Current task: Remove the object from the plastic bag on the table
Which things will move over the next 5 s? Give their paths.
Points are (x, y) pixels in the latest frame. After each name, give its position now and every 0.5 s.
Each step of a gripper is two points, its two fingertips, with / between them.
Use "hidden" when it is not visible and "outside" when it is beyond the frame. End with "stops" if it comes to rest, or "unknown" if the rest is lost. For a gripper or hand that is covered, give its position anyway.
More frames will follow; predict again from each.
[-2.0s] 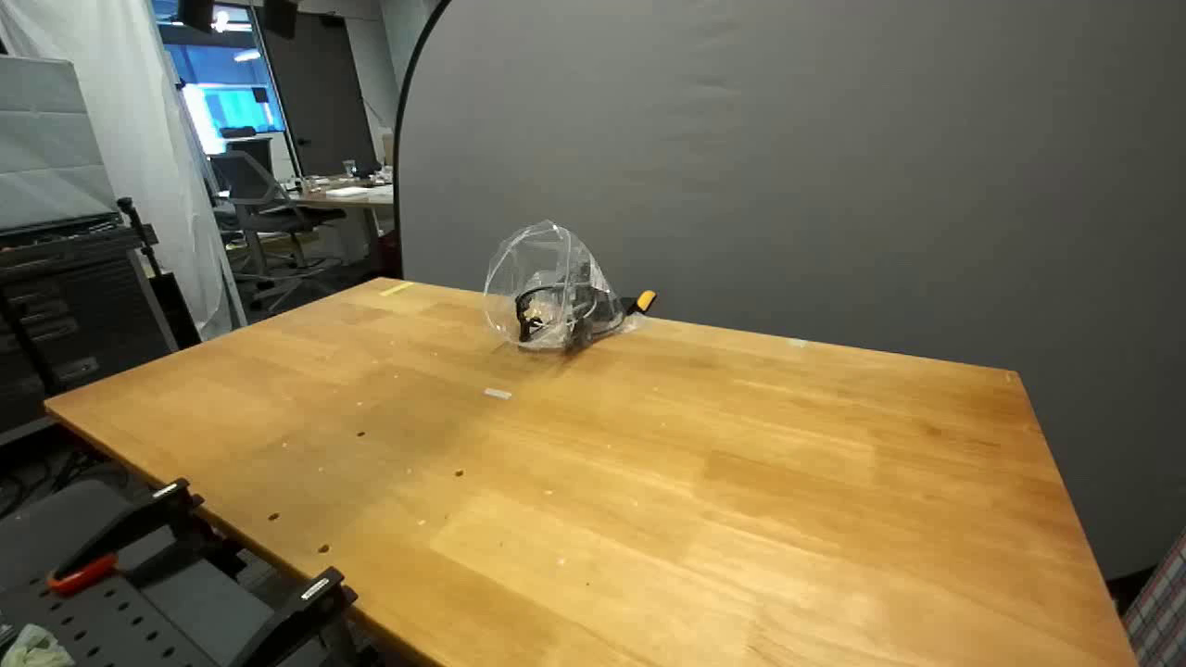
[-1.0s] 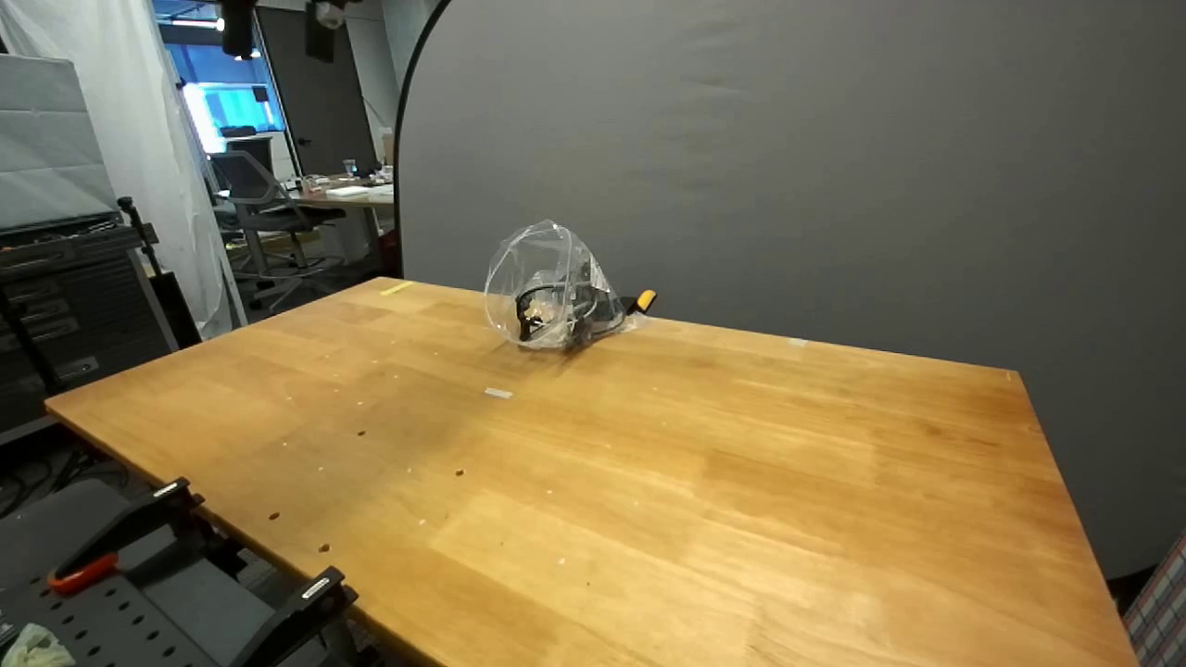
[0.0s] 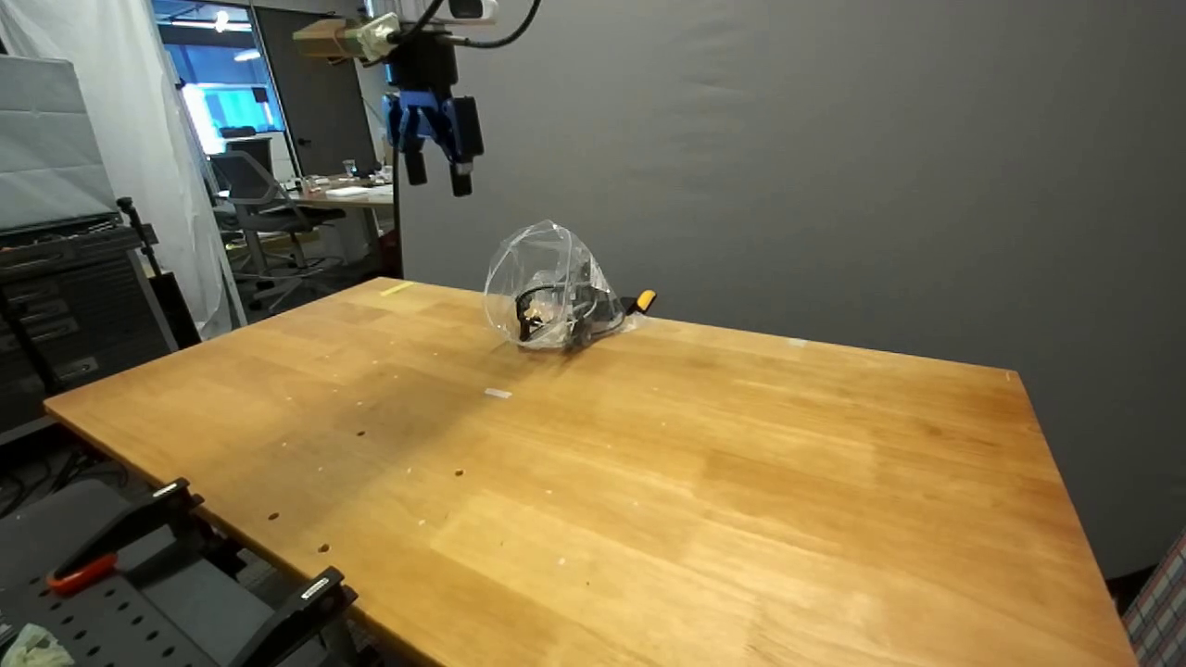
gripper: (465, 196)/(423, 187) (474, 234)/(444, 219) (495, 245)/(474, 228) (508, 258)/(491, 240) (520, 276)/(506, 256) (537, 292)/(527, 270) (546, 296)/(542, 271) (558, 295)/(558, 266) (549, 298)/(553, 267) (542, 306)/(547, 277) (550, 307)/(552, 290)

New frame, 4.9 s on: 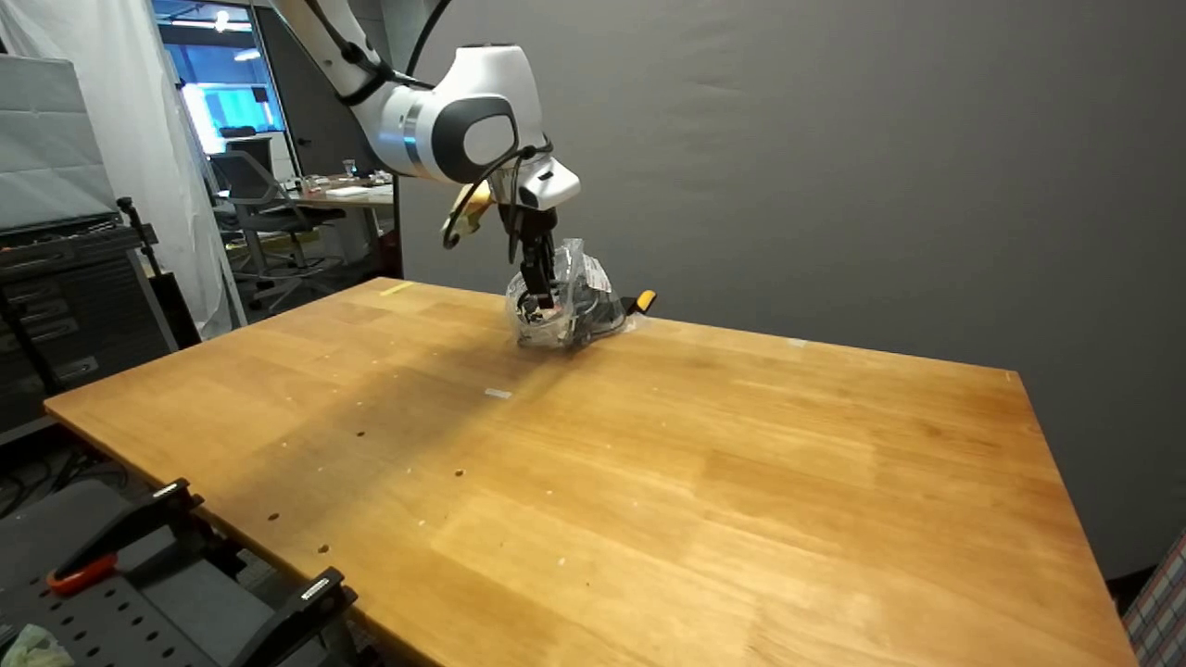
black cable harness: (567, 317) (569, 311) (571, 308) (533, 262) (495, 203) (464, 130) (443, 108) (429, 129) (427, 146) (415, 184) (400, 234)
clear plastic bag: (565, 300) (567, 298) (569, 296) (550, 275) (539, 274) (533, 316) (530, 336) stops
gripper: (549, 309)/(551, 289) (561, 293)/(561, 290) (566, 290)/(566, 287) (539, 234)/(539, 232) (478, 156)/(478, 155) (447, 36)/(447, 38) outside (396, 37)/(393, 40) (404, 51)/(401, 56) (394, 113)/(392, 116) (389, 173)/(385, 174)

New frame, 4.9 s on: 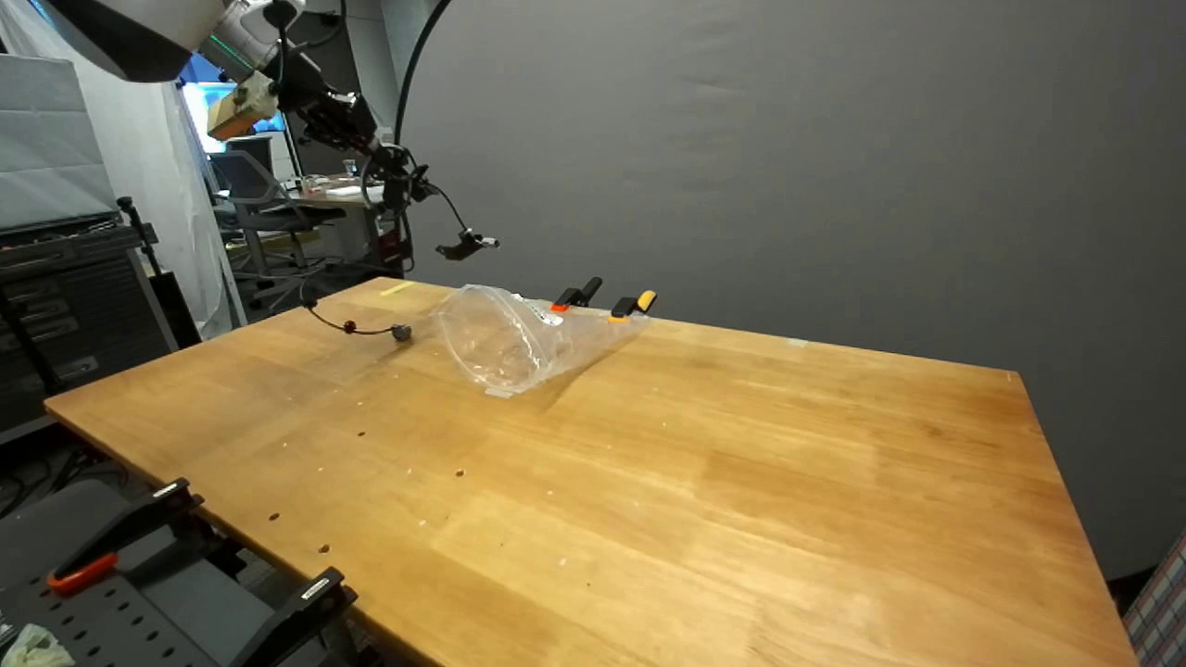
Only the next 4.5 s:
black cable harness: (395, 226) (415, 256) (436, 286) (458, 312) (488, 322) (518, 333) (534, 346) (531, 363) (528, 380) (528, 380)
gripper: (387, 159)/(383, 161) (406, 200)/(403, 200) (425, 241)/(423, 239) (433, 276)/(433, 272) (451, 248)/(451, 244) (521, 274)/(521, 268) (527, 305)/(522, 284) (537, 298)/(518, 234) (522, 267)/(494, 208) (548, 174)/(510, 139)

